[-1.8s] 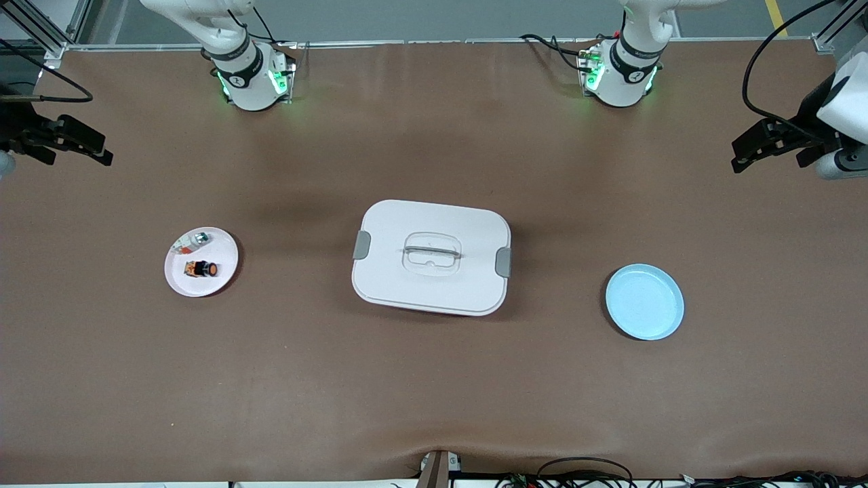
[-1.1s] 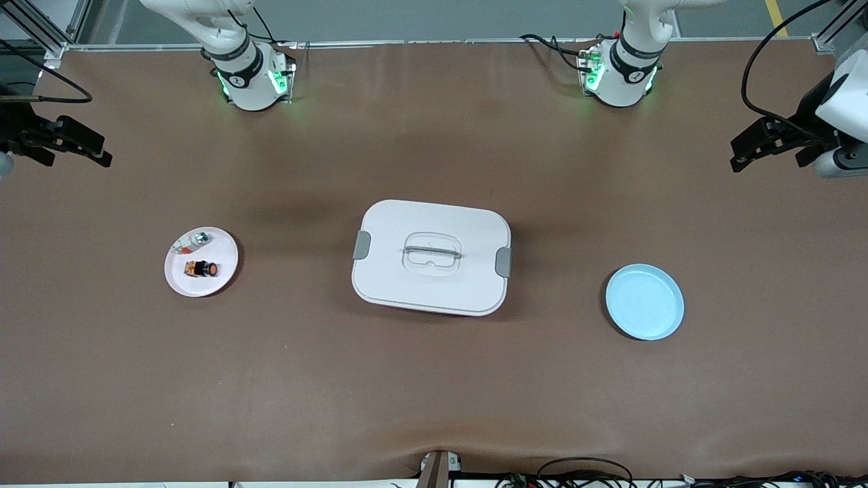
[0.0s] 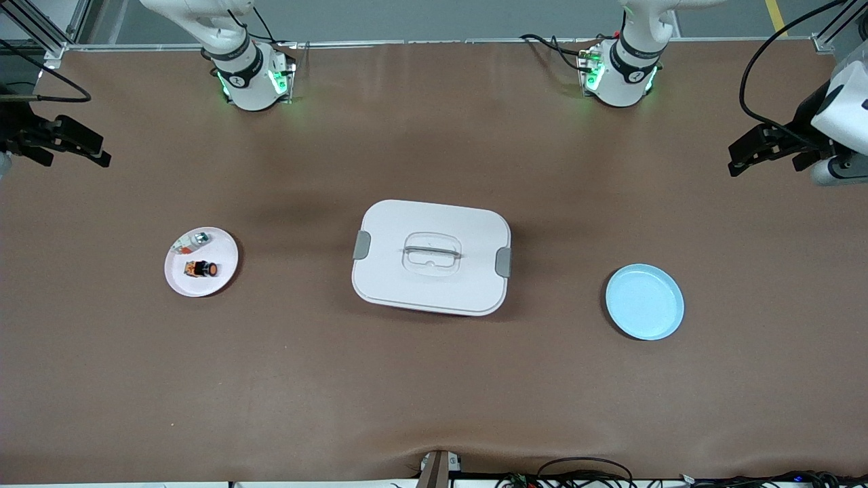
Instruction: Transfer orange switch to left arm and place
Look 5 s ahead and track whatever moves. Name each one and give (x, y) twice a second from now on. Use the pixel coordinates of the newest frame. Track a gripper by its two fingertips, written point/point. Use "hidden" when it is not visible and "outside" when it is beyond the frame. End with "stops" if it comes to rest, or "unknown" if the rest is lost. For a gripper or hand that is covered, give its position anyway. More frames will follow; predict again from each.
robot's left gripper: (733, 171)/(792, 167) (729, 177)/(787, 173) (727, 180)/(784, 175) (725, 181)/(782, 177) (724, 184)/(780, 179) (719, 191)/(775, 187) (717, 195)/(773, 192) (716, 200)/(771, 196) (715, 200)/(770, 197) (711, 200)/(766, 198) (706, 200)/(761, 197)
robot's right gripper: (54, 162)/(107, 162) (56, 164)/(109, 165) (72, 187)/(120, 190) (80, 210)/(125, 214) (104, 239)/(145, 242) (126, 259)/(164, 260) (148, 268)/(184, 269) (166, 272)/(200, 273) (178, 269)/(211, 270) stops

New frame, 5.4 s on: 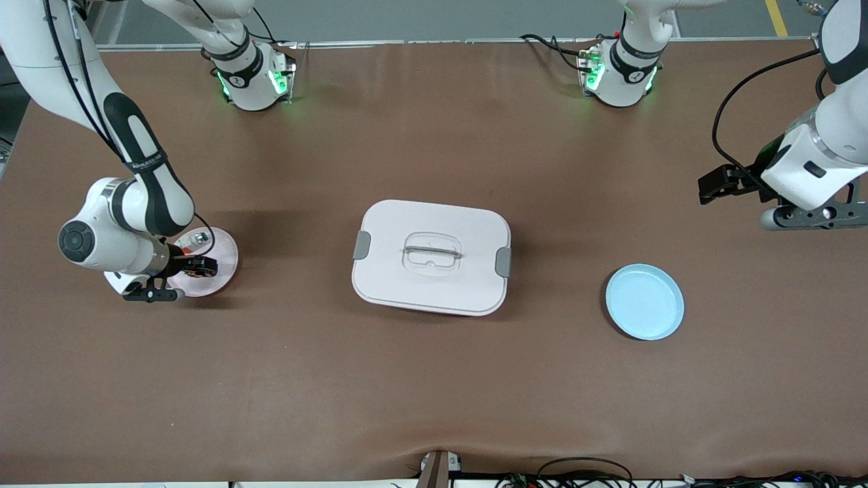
orange and black switch: (201, 268) (207, 266) (230, 256) (260, 249) (297, 237) (332, 226) (359, 226) (384, 230) (393, 239) (402, 248) (410, 256)
robot's left gripper: (703, 199)/(758, 197) (687, 193)/(743, 194) (608, 168)/(657, 175) (553, 156)/(594, 166) (475, 167)/(513, 176) (426, 193)/(456, 199) (400, 211)/(426, 216) (396, 226)/(419, 229) (395, 233)/(416, 236) (394, 244)/(414, 246) (391, 247)/(404, 249)
robot's right gripper: (188, 268)/(213, 268) (193, 263)/(217, 265) (217, 250)/(240, 256) (248, 236)/(269, 250) (296, 228)/(315, 249) (330, 215)/(346, 243) (358, 215)/(370, 247) (386, 222)/(395, 257) (397, 230)/(403, 267) (406, 236)/(411, 273) (408, 239)/(412, 277)

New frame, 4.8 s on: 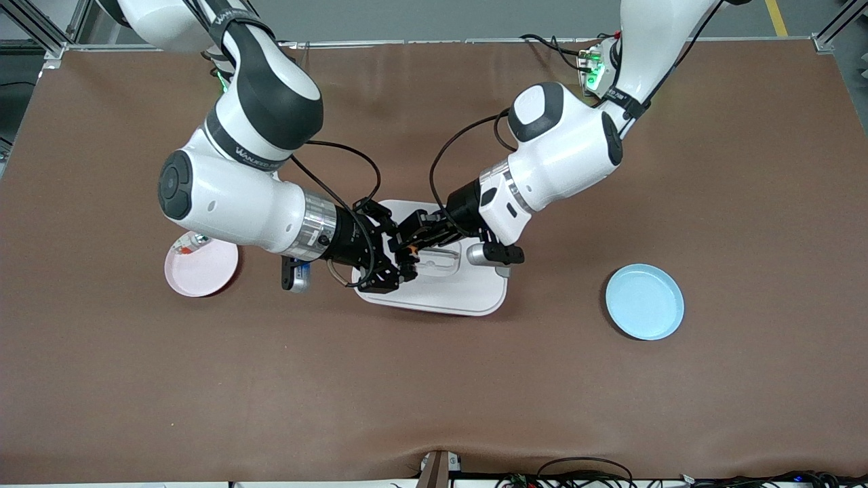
orange and black switch: (408, 253) (414, 263) (421, 273) (436, 285) (504, 311) (583, 318) (634, 314) (652, 309) (640, 308) (641, 305) (645, 303)
robot's left gripper: (390, 246)/(407, 248) (391, 247)/(404, 249) (398, 253)/(410, 256) (420, 271)/(433, 275) (489, 304)/(502, 308) (575, 302)/(588, 310) (633, 302)/(644, 313) (658, 299)/(665, 313) (648, 303)/(651, 315) (648, 299)/(650, 312) (653, 297)/(654, 309)
robot's right gripper: (408, 239)/(412, 276) (408, 239)/(412, 277) (404, 234)/(408, 284) (376, 240)/(386, 288) (305, 242)/(331, 279) (225, 243)/(261, 268) (157, 235)/(202, 247) (94, 222)/(143, 225) (93, 219)/(144, 222) (100, 222)/(150, 224) (98, 214)/(148, 216)

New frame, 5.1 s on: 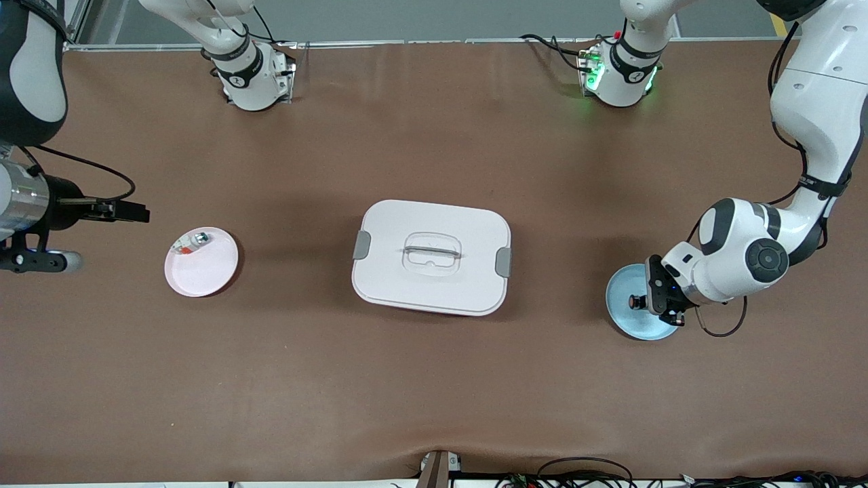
robot's left gripper: (653, 296)/(654, 310) (663, 292)/(675, 328) (701, 294)/(731, 330) (722, 288)/(767, 309) (705, 277)/(754, 281) (703, 248)/(758, 247) (745, 203)/(806, 196) (733, 169)/(792, 163) (736, 166)/(795, 160) (726, 164)/(784, 162) (727, 170)/(784, 168)
robot's right gripper: (96, 213)/(146, 216) (90, 219)/(140, 222) (81, 217)/(131, 221) (68, 205)/(121, 210) (57, 199)/(109, 207) (49, 190)/(102, 198) (55, 183)/(107, 190) (52, 176)/(105, 184) (55, 172)/(107, 179) (61, 166)/(112, 173) (66, 164)/(117, 170)

